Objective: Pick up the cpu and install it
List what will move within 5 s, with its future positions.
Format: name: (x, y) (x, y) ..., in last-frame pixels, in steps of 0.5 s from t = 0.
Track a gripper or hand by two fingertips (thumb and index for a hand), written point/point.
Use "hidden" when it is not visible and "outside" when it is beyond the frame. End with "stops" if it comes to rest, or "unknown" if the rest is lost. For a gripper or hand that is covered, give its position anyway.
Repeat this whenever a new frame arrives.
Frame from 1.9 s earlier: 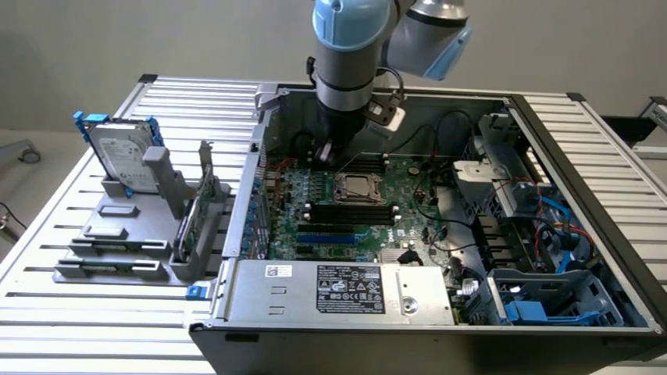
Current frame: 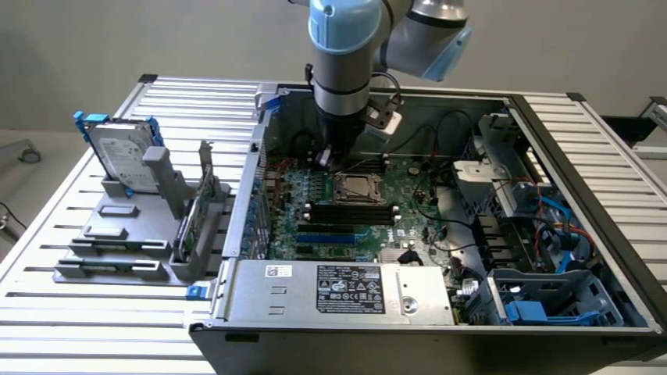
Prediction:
gloved hand on the right: outside outside outside outside outside outside outside outside (155, 16)/(167, 33) (256, 15)/(266, 31) (382, 14)/(390, 28)

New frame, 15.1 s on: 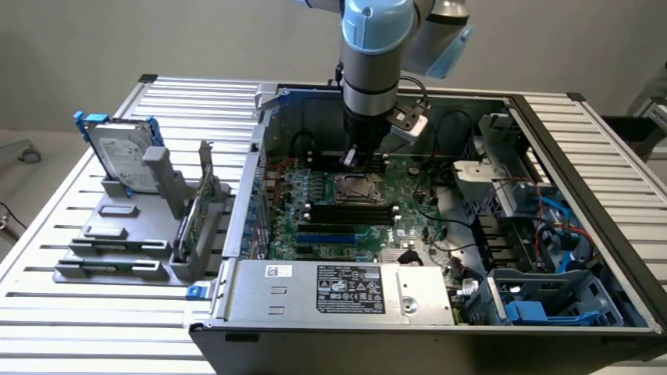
gloved hand on the right: outside (606, 18)/(621, 50) (619, 26)/(634, 48) (642, 39)/(656, 46) outside outside outside outside outside outside outside

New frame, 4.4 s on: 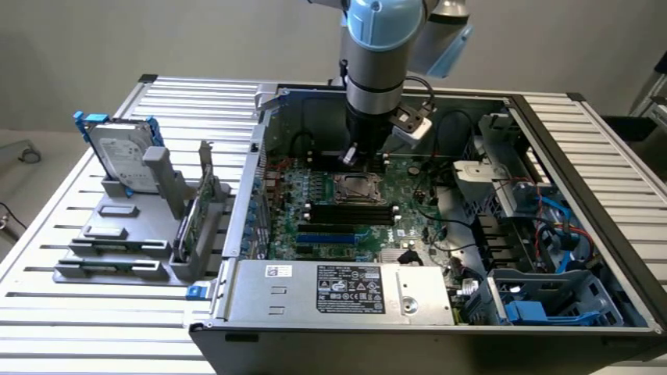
gripper: (364, 169)/(365, 169) (364, 170)/(364, 169) (364, 167)/(364, 167) (364, 168)/(364, 167) (363, 170)/(364, 170) (361, 173)/(362, 172) (358, 175)/(358, 175) (354, 177)/(354, 177) (351, 179)/(352, 179) (350, 181)/(350, 180) (347, 182)/(347, 182)

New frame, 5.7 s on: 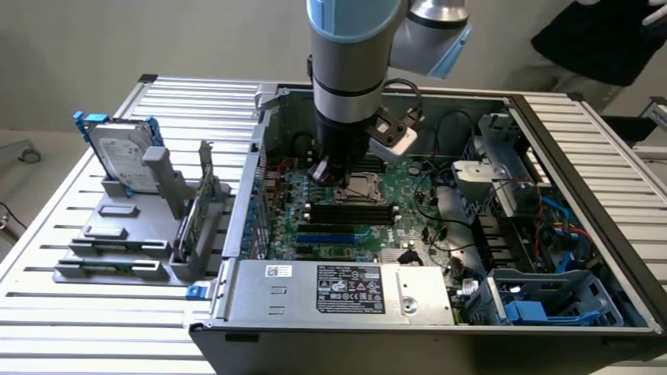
gloved hand on the right: (650, 3)/(643, 23) (629, 4)/(626, 24) (612, 5)/(610, 24) (602, 5)/(595, 22) (593, 4)/(580, 20) (583, 4)/(565, 18) (555, 4)/(536, 16) (473, 5)/(465, 14) outside outside (56, 44)/(66, 59)
gripper: (343, 184)/(343, 184) (340, 187)/(341, 187) (336, 190)/(336, 190) (333, 192)/(334, 192) (333, 192)/(333, 192) (332, 192)/(332, 192) (332, 193)/(332, 193) stops

